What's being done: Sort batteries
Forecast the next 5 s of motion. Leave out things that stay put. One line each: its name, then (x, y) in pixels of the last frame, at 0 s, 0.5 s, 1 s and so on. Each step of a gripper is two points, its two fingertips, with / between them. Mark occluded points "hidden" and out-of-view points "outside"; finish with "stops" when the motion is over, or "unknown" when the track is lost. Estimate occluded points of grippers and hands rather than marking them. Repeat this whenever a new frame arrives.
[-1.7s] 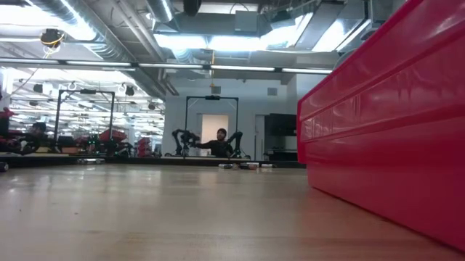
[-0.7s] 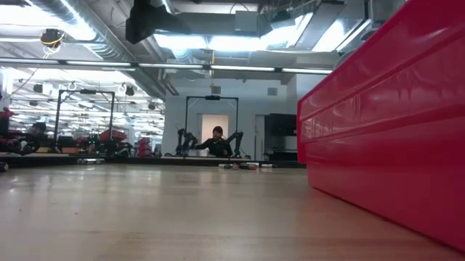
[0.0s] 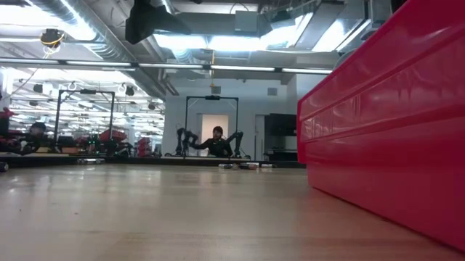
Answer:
robot's left gripper: (192, 32)/(201, 4) (186, 40)/(195, 14) (189, 42)/(199, 18) (188, 43)/(199, 18) (188, 43)/(200, 18) (188, 43)/(199, 18) (185, 47)/(196, 22) (185, 46)/(196, 22) (181, 51)/(192, 28) (181, 52)/(191, 30) (184, 55)/(193, 35)
robot's right gripper: (462, 89)/(462, 97) outside (390, 62)/(399, 70) (395, 92)/(411, 95) (394, 129)/(421, 130) (394, 153)/(423, 155) (398, 180)/(429, 182) (420, 184)/(424, 184) (352, 117)/(355, 118) (333, 62)/(336, 65) (339, 71)/(342, 77)

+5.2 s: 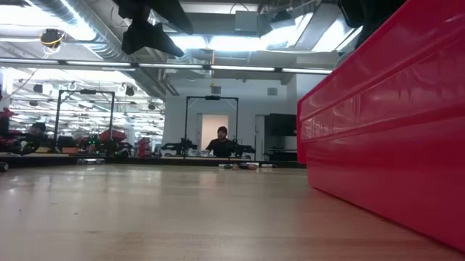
robot's left gripper: (183, 55)/(193, 35) (183, 54)/(194, 34) (180, 58)/(190, 37) (53, 117)/(49, 118) (17, 146)/outside outside outside outside (1, 167)/outside outside outside
robot's right gripper: (349, 79)/(352, 84) (360, 88)/(369, 103) (349, 57)/(356, 68) (368, 39)/(373, 47) (384, 29)/(389, 40) (392, 24)/(397, 36) (391, 24)/(396, 36) (390, 24)/(395, 36) stops

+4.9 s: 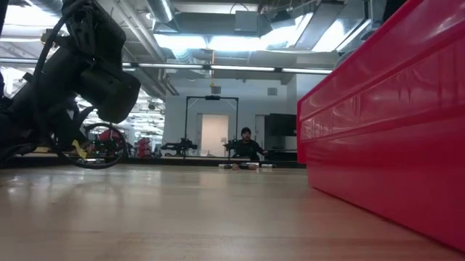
robot's left gripper: outside (11, 152)/(8, 152) (214, 22)/(215, 16) outside (354, 12)/(359, 2) (353, 61)/(365, 43) (313, 36)/(323, 9) (110, 94)/(106, 89) outside outside outside
robot's right gripper: (387, 25)/(392, 36) (388, 24)/(393, 36) (382, 25)/(388, 36) (383, 28)/(389, 38) (394, 30)/(399, 37) (396, 32)/(400, 39) (397, 32)/(401, 39) (395, 32)/(399, 38) (393, 26)/(397, 35) (390, 27)/(393, 35) (390, 27)/(393, 35)

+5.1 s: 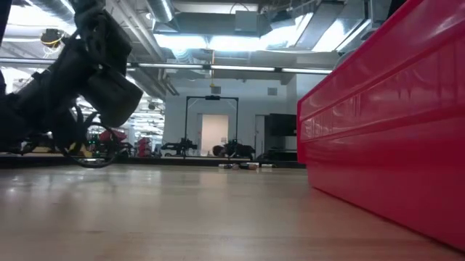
copper and black battery: hidden hidden hidden (65, 144) hidden (336, 48) hidden hidden hidden hidden hidden
robot's left gripper: outside outside outside (35, 157)/(34, 157) (240, 9)/(241, 3) (327, 11)/(330, 2) (357, 35)/(368, 8) outside (290, 11)/outside (216, 66)/(220, 57) (227, 94)/(235, 88)
robot's right gripper: (390, 26)/(393, 34) (396, 24)/(398, 34) (395, 23)/(398, 33) (388, 20)/(391, 31) (376, 19)/(381, 29) (373, 19)/(378, 28) (374, 19)/(380, 29) (414, 39)/(420, 46) (432, 85)/(441, 84) (378, 104)/(387, 105) (320, 75)/(326, 83)

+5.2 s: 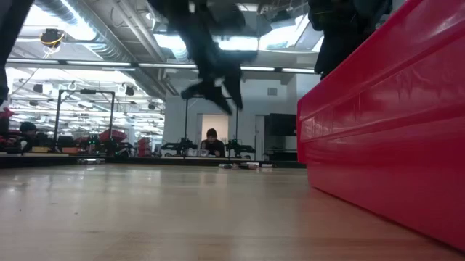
copper and black battery: (235, 167) (235, 167) (235, 167) (235, 167) (232, 167) (225, 167) (226, 137) (228, 100) (231, 62) (247, 19) hidden
silver battery: (225, 166) (225, 166) (225, 166) (225, 166) (223, 166) (218, 166) (208, 166) (196, 166) (185, 165) (171, 165) (156, 165)
robot's left gripper: (232, 114)/(240, 110) (233, 150)/(245, 147) (228, 155)/(245, 151) (225, 168)/(243, 165) (221, 169)/(232, 169) (222, 170)/(225, 170) (225, 152)/(229, 152) (231, 94)/(234, 92) (234, 65)/(238, 62) (251, 25)/(256, 19) outside
robot's right gripper: (315, 76)/(321, 83) (297, 71)/(305, 81) (312, 78)/(316, 87) (321, 80)/(322, 89) (320, 79)/(321, 87) (319, 78)/(321, 87) (319, 78)/(320, 87) (314, 76)/(316, 85) (309, 66)/(310, 77) outside/(313, 11) outside

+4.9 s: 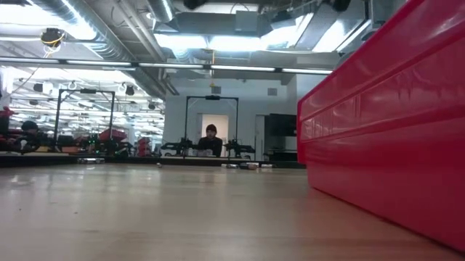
silver battery: (159, 165) (142, 165) (123, 165) (104, 165) (83, 165) (61, 164) (38, 164) (34, 164) stops
robot's left gripper: outside outside outside outside outside outside outside (197, 39)/(205, 15) (187, 36)/(191, 11) stops
robot's right gripper: outside outside outside outside outside outside outside outside/(352, 8) (375, 45)/(370, 54) (393, 51)/(379, 75) (426, 35)/(427, 50)

